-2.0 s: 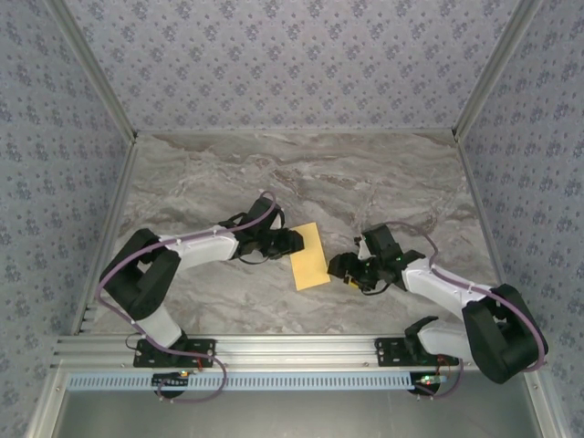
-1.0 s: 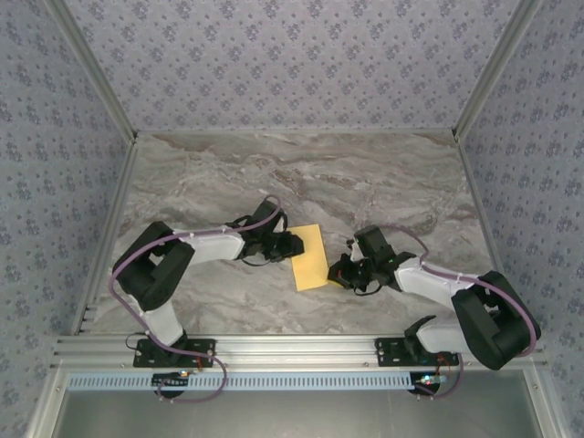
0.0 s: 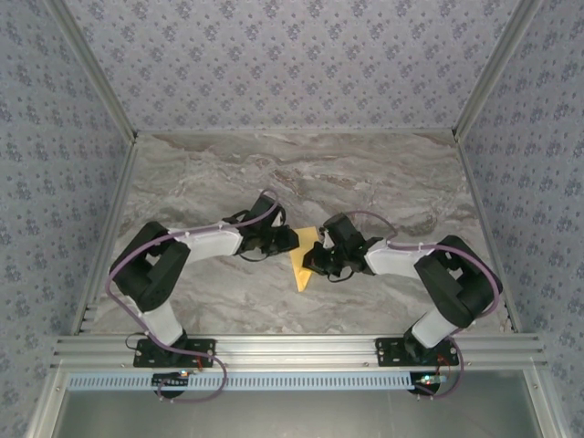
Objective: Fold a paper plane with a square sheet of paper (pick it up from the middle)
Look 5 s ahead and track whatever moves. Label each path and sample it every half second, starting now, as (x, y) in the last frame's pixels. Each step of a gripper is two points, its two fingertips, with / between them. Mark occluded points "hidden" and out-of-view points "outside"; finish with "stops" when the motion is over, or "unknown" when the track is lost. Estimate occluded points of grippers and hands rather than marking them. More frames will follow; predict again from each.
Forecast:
robot's left gripper: (292, 246)/(297, 245) (290, 247)/(293, 247) (291, 247)/(293, 246) (291, 247)/(293, 246) (291, 247)/(293, 246) (284, 237)/(288, 235) (282, 242)/(285, 241) (292, 246)/(293, 245) stops

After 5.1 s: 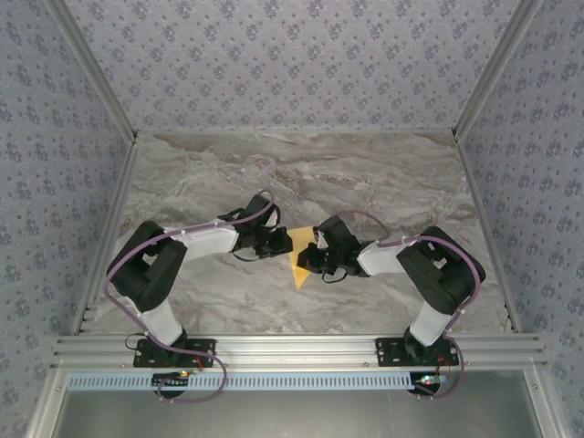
robot's left gripper: (289, 250)/(291, 250) (292, 260)/(294, 259) (292, 262)/(293, 262) (292, 262)/(293, 262) (292, 261)/(293, 261) (295, 252)/(299, 251) (308, 273)/(310, 273) (304, 276)/(306, 275) (300, 277)/(301, 276) (302, 279)/(304, 278) (295, 281)/(297, 280)
robot's right gripper: (297, 264)/(297, 264) (297, 264)/(297, 264) (297, 264)/(297, 264) (306, 261)/(306, 261) (312, 261)/(312, 261) stops

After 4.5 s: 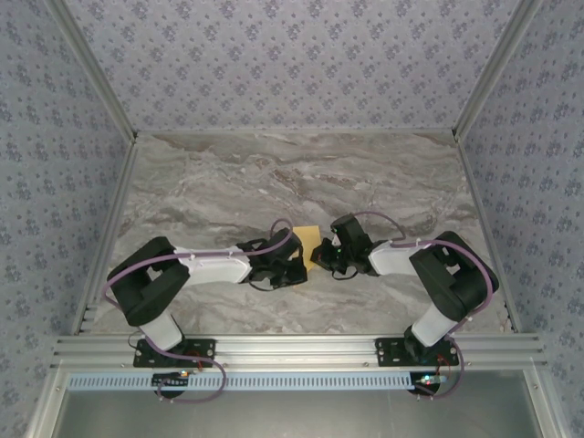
robot's left gripper: (302, 279)/(304, 278) (296, 281)/(297, 280) (293, 280)/(295, 280) (292, 282)/(293, 281) (292, 281)/(293, 281) (292, 281)/(293, 281) (293, 279)/(294, 279) (294, 279)/(295, 279) (292, 280)/(293, 280) (285, 264)/(292, 261) (288, 258)/(297, 255)
robot's right gripper: (312, 261)/(312, 261) (312, 260)/(312, 260) (311, 260)/(311, 260) (310, 259)/(310, 259) (306, 264)/(306, 264) (299, 271)/(299, 271) (300, 271)/(300, 271) (300, 271)/(300, 271) (309, 256)/(309, 256) stops

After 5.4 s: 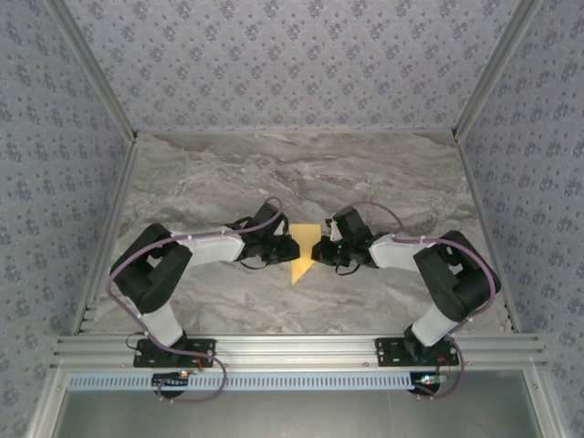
robot's left gripper: (293, 256)/(298, 255) (291, 256)/(292, 256) (292, 255)/(293, 255) (291, 256)/(292, 256) (290, 255)/(291, 255) (290, 255)/(290, 255) (289, 254)/(289, 254) (283, 245)/(288, 244) (292, 269)/(293, 269) (291, 276)/(292, 275) (289, 279)/(289, 279)
robot's right gripper: (312, 257)/(312, 257) (309, 259)/(309, 259) (307, 261)/(307, 261) (306, 262)/(306, 262) (305, 260)/(305, 260) (299, 263)/(299, 263) stops

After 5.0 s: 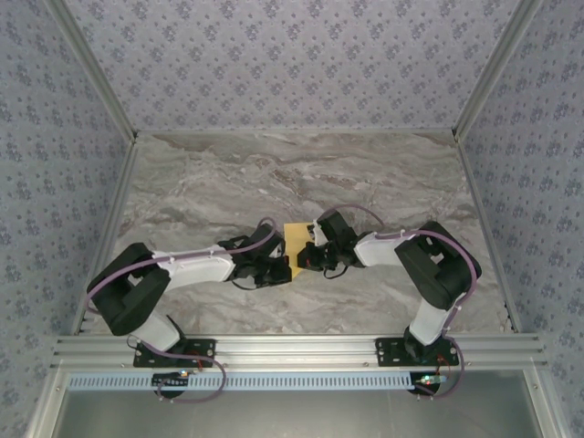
robot's left gripper: (288, 279)/(289, 279) (292, 278)/(292, 278) (282, 285)/(283, 285) (290, 274)/(291, 274) (289, 275)/(289, 275) (289, 275)/(289, 275) (289, 276)/(289, 275) (287, 276)/(288, 276) (287, 276)/(288, 276) (281, 269)/(286, 269) (285, 259)/(291, 258)
robot's right gripper: (297, 265)/(297, 265) (297, 265)/(297, 265) (296, 265)/(296, 265) (296, 265)/(296, 265) (297, 264)/(297, 264) (295, 269)/(295, 269) (313, 251)/(313, 251) (305, 257)/(305, 257) (311, 250)/(311, 250) (313, 239)/(315, 239) (308, 237)/(310, 237)

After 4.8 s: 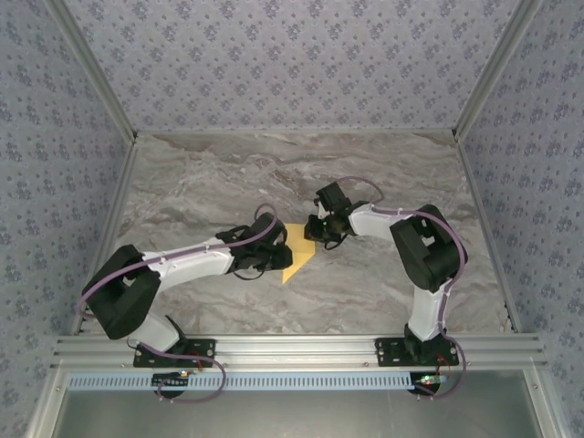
robot's right gripper: (307, 236)/(309, 237) (315, 245)/(319, 245) (316, 253)/(327, 258) (311, 251)/(320, 258) (309, 256)/(316, 261) (307, 253)/(313, 258) (307, 255)/(307, 255) (313, 254)/(313, 254) (305, 244)/(305, 244) (304, 246)/(304, 246) (303, 239)/(314, 250)

